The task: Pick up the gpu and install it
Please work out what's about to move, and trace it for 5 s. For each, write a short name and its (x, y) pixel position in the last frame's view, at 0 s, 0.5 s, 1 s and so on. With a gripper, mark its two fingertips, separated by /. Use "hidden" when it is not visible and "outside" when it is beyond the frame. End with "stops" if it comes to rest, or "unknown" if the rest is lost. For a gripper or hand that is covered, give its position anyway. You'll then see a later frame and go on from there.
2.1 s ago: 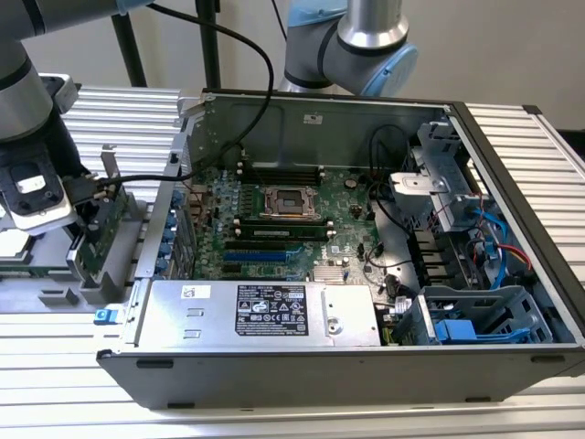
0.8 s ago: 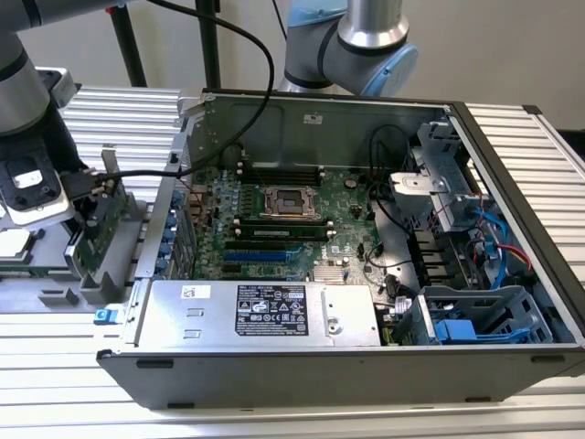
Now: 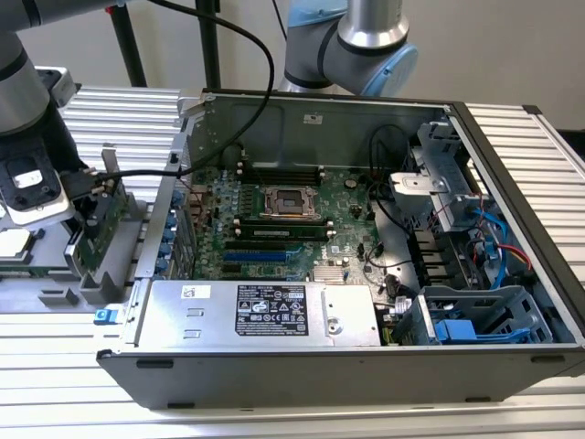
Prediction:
green graphics card: (97, 224) (96, 225) (96, 226) (96, 224) (96, 223) (96, 223) (96, 223) (96, 223) (95, 222) (92, 217) (90, 212)
gripper: (83, 230)/(83, 230) (82, 232)/(82, 232) (81, 233)/(81, 233) (81, 229)/(81, 229) (81, 228)/(81, 228) (81, 227)/(81, 227) (81, 226)/(81, 226) (81, 226)/(81, 226) (81, 226)/(81, 226) (78, 222)/(78, 222) (74, 216)/(74, 216)

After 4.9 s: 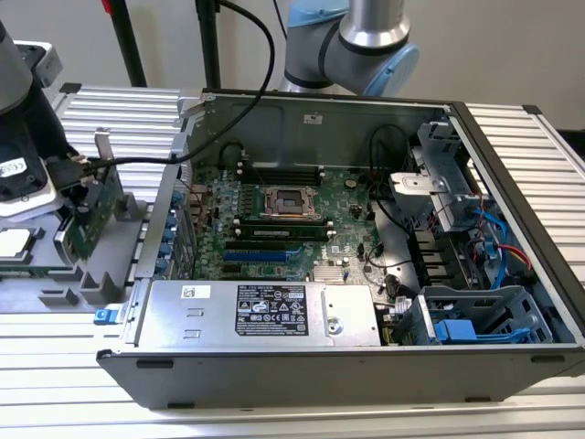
green graphics card: (90, 213) (90, 205) (90, 197) (90, 190) (89, 186) (88, 184) (89, 183) (90, 182) (92, 180) stops
gripper: (75, 217)/(75, 217) (74, 211)/(74, 211) (77, 201)/(77, 201) (77, 193)/(77, 193) (74, 189)/(74, 189) (74, 188)/(74, 188) (74, 188)/(74, 188) (76, 188)/(76, 188) (79, 186)/(79, 186) (80, 182)/(80, 182) (80, 180)/(80, 180)

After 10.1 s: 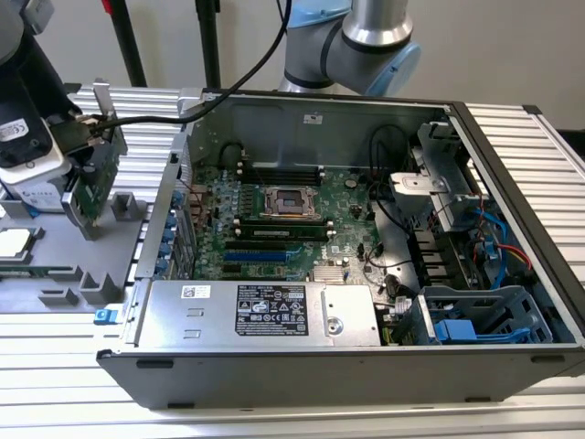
green graphics card: (92, 171) (92, 171) (92, 170) (91, 167) (90, 164) (90, 160) (89, 157) (88, 153) (85, 148) (83, 143) (81, 138)
gripper: (80, 174)/(80, 174) (81, 174)/(81, 174) (81, 174)/(81, 174) (80, 171)/(80, 171) (78, 168)/(78, 168) (77, 166)/(77, 166) (76, 163)/(76, 163) (74, 159)/(74, 159) (72, 154)/(72, 154) (69, 149)/(69, 149) (67, 143)/(67, 143)

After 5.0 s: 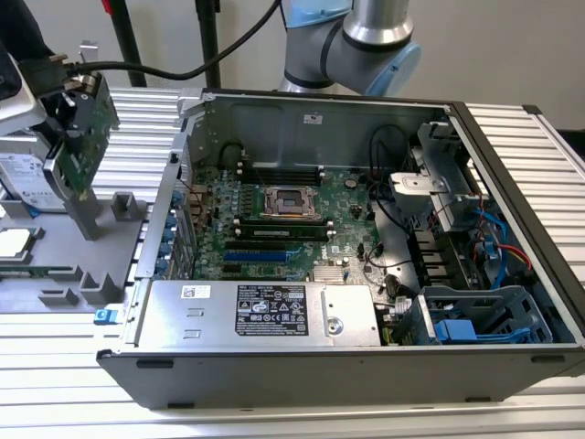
green graphics card: (81, 138) (79, 132) (77, 127) (75, 123) (73, 120) (71, 117) (70, 115) (70, 114) (73, 114) (78, 114) (86, 115)
gripper: (67, 143)/(67, 143) (64, 137)/(64, 137) (62, 131)/(62, 131) (59, 126)/(59, 126) (58, 122)/(58, 122) (56, 118)/(56, 118) (55, 115)/(55, 115) (55, 115)/(55, 115) (56, 115)/(56, 115) (63, 115)/(63, 115) (72, 116)/(72, 116)

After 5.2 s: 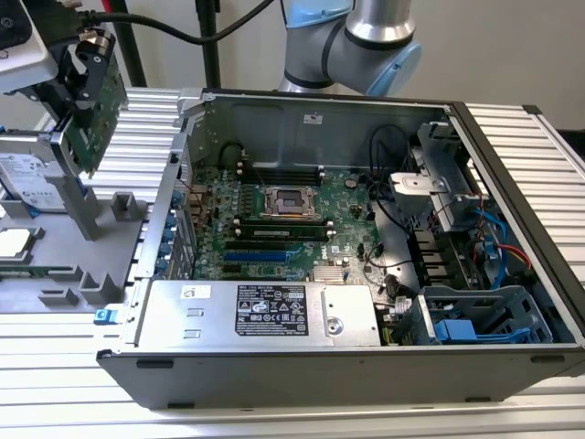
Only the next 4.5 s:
green graphics card: (89, 115) (96, 117) (104, 119) (111, 121) (118, 122) (124, 124) (129, 126) (131, 125) stops
gripper: (75, 116)/(75, 116) (84, 116)/(84, 116) (92, 116)/(92, 116) (101, 117)/(101, 117) (107, 117)/(107, 117) (115, 117)/(115, 117) (121, 118)/(121, 118) (121, 117)/(121, 117) (120, 114)/(120, 114) (125, 114)/(125, 114)

